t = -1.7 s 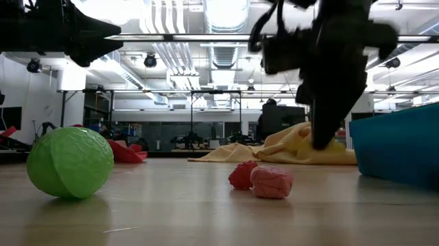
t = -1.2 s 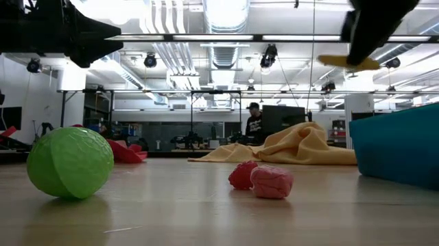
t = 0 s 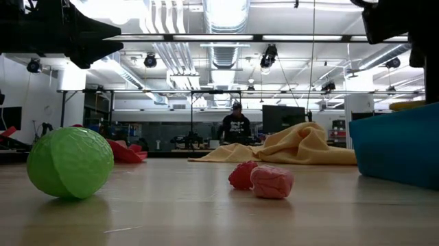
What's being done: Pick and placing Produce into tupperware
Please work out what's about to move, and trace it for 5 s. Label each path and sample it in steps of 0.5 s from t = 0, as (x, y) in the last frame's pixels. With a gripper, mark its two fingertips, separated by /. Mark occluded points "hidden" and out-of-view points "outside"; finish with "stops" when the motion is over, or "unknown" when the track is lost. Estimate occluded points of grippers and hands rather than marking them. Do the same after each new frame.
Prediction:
robot's right gripper: (434, 112)/(434, 112) (434, 103)/(434, 103) (430, 95)/(427, 100) (399, 78)/(390, 95) outside/(296, 15) (248, 78)/(249, 92) (235, 161)/(238, 163) (250, 182)/(250, 179) (242, 173)/(242, 171) stops

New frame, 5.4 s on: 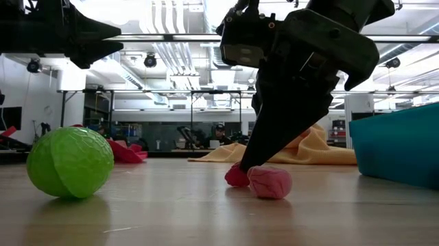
red toy berry: (240, 174) (239, 173) (239, 173) (238, 174) (251, 156) (264, 139) (287, 123) (348, 108) (401, 100) (407, 108) hidden
robot's right gripper: (242, 173)/(242, 172) (242, 167)/(242, 167) (244, 164)/(243, 164) (234, 166)/(231, 163) (235, 192)/(231, 184) (235, 184)/(233, 182) (283, 120)/(282, 120) (357, 80)/(356, 81) (403, 110)/(400, 109) (405, 115)/(400, 112) (359, 77)/(353, 82)

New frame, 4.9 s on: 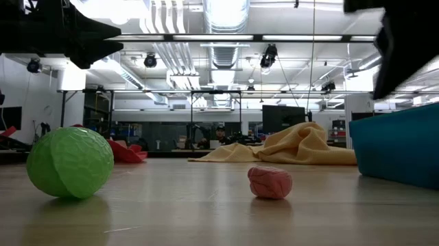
pink wrinkled toy produce: (270, 182) (270, 182) (270, 182) (270, 182) (268, 182) (265, 182) (263, 181) (294, 135) (325, 89) (365, 56) (416, 96)
robot's right gripper: (382, 102)/(378, 102) outside outside/(300, 41) (302, 103)/(266, 121) (273, 190)/(254, 181) (271, 190)/(255, 184) (266, 188)/(256, 185) (255, 182)/(249, 181) (281, 109)/(276, 112) (365, 54)/(361, 58) (424, 99)/(420, 101)

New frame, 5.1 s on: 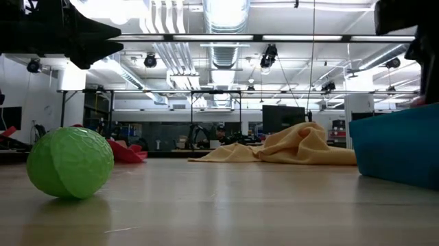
green toy cabbage: (70, 163) (70, 163) (70, 163) (70, 163) (70, 163) (70, 163) (70, 163) (76, 162) (83, 162) (87, 161) (96, 160)
robot's right gripper: (429, 106)/(425, 107) outside/(437, 116) (402, 99)/(397, 104) outside outside/(164, 17) (50, 10)/(125, 68) (29, 105)/(117, 132) (36, 138)/(122, 156) (40, 145)/(122, 161) (35, 164)/(120, 178) (46, 166)/(115, 176)

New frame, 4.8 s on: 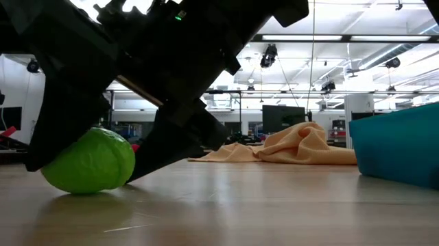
green toy cabbage: (89, 160) (100, 157) (115, 154) (175, 117) (272, 58) (381, 29) hidden hidden hidden hidden hidden
robot's right gripper: (37, 164)/(119, 178) (58, 167)/(107, 174) (63, 165)/(106, 170) (173, 151)/(195, 147) (246, 77)/(260, 78) (358, 37)/(369, 39) (432, 82)/outside (428, 98)/outside (359, 15)/(362, 38) outside outside

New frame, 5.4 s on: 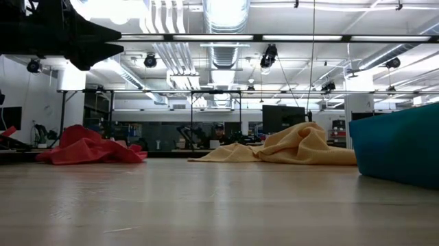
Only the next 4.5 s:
robot's left gripper: (121, 54)/(119, 45) (121, 55)/(119, 46) (121, 54)/(119, 45) (121, 54)/(119, 46) (121, 57)/(119, 49) (121, 54)/(116, 43) (113, 56)/(109, 52) (102, 63)/(102, 63) (105, 70)/(105, 70) (105, 71)/(105, 71)
robot's right gripper: outside outside (343, 9)/(343, 9) (338, 31)/(338, 31) (346, 47)/(346, 47) (345, 64)/(345, 64) stops

